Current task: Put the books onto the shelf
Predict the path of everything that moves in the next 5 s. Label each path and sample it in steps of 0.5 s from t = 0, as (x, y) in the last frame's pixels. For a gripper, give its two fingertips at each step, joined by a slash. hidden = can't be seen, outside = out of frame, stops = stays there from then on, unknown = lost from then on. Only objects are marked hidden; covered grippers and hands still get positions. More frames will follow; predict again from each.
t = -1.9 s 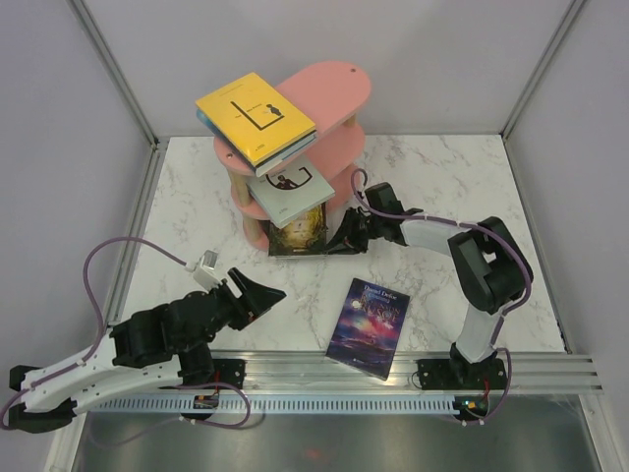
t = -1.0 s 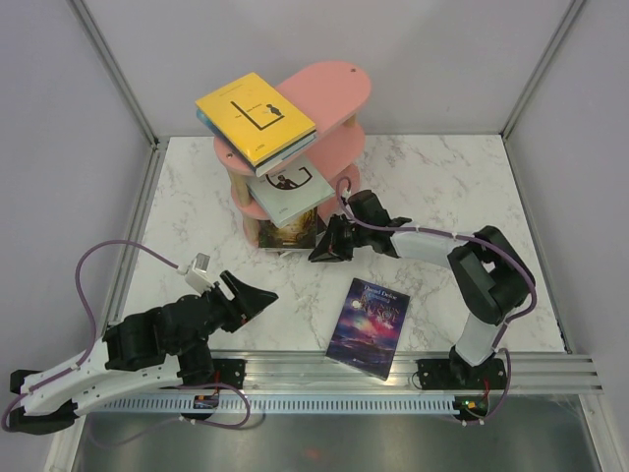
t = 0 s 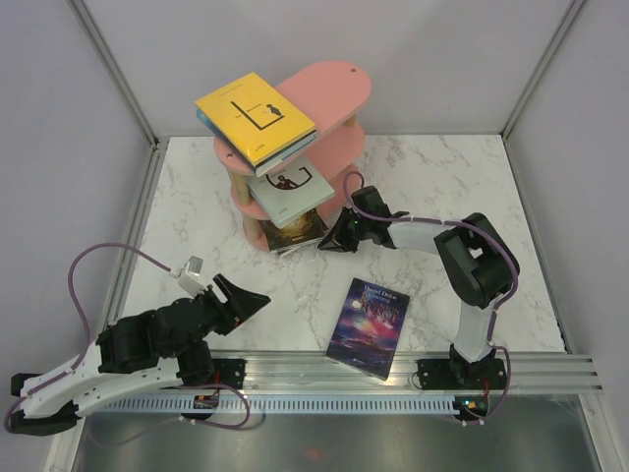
purple Robinson Crusoe book: (369, 327) (369, 327) (369, 327) (369, 327) (369, 327) (364, 328) (365, 325) (350, 311) (321, 306) (327, 289) (336, 270)
robot's left gripper: (255, 308)/(268, 297) (251, 310)/(266, 299) (277, 317)/(304, 309) (308, 320)/(336, 315) (325, 327)/(353, 323) (348, 333)/(368, 327) (357, 335)/(359, 333) (341, 318)/(343, 317) (312, 316)/(315, 314) (316, 301)/(319, 298) (332, 285)/(333, 282)
robot's right gripper: (321, 246)/(322, 246) (342, 230)/(343, 230) (388, 237)/(408, 251) (408, 304)/(434, 318) (395, 316)/(418, 333) (377, 318)/(394, 339) (375, 315)/(392, 335) (371, 294)/(387, 314) (353, 248)/(364, 268) (363, 283)/(384, 302) (358, 268)/(372, 292)

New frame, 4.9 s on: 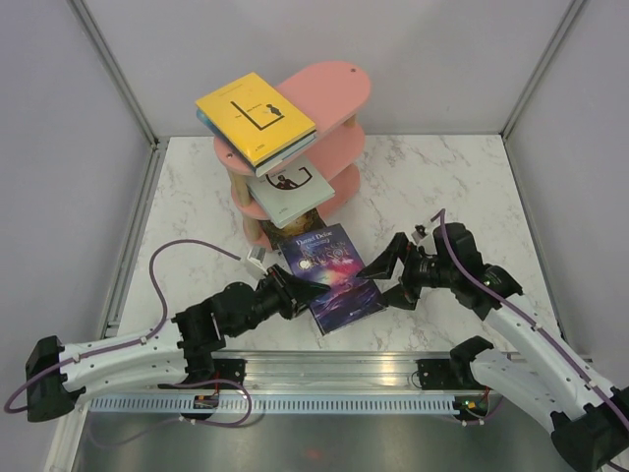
purple Robinson Crusoe book: (332, 277) (346, 250) (335, 225) (325, 199) (309, 191) (293, 184) (285, 181) stops
robot's left gripper: (327, 288)/(328, 286) (339, 263)/(338, 260) (324, 265)/(323, 252) (274, 261)/(274, 246) (261, 263)/(274, 251) (245, 264)/(263, 253) (244, 266)/(266, 256) (248, 267)/(273, 258) (249, 266)/(284, 257) (200, 256)/(230, 236) (189, 257)/(218, 243)
robot's right gripper: (358, 275)/(375, 298) (369, 243)/(371, 249) (364, 220)/(365, 224) (348, 190)/(350, 195) (323, 167)/(325, 171) (305, 163)/(307, 167) (298, 162)/(307, 178) (341, 154)/(350, 173) (362, 178)/(374, 192) (374, 214)/(389, 224) (392, 225)/(416, 233)

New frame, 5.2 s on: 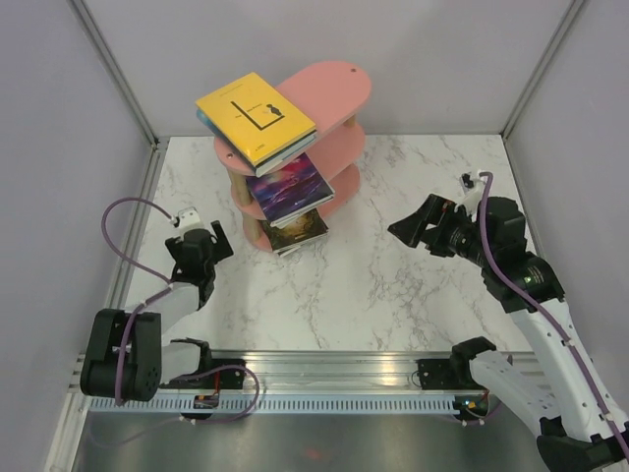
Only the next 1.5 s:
robot's left gripper: (190, 251)/(220, 240) (201, 232)/(231, 228) stops
robot's right gripper: (391, 226)/(417, 233) (389, 229)/(416, 235) (396, 242)/(427, 242) (423, 241)/(455, 242)

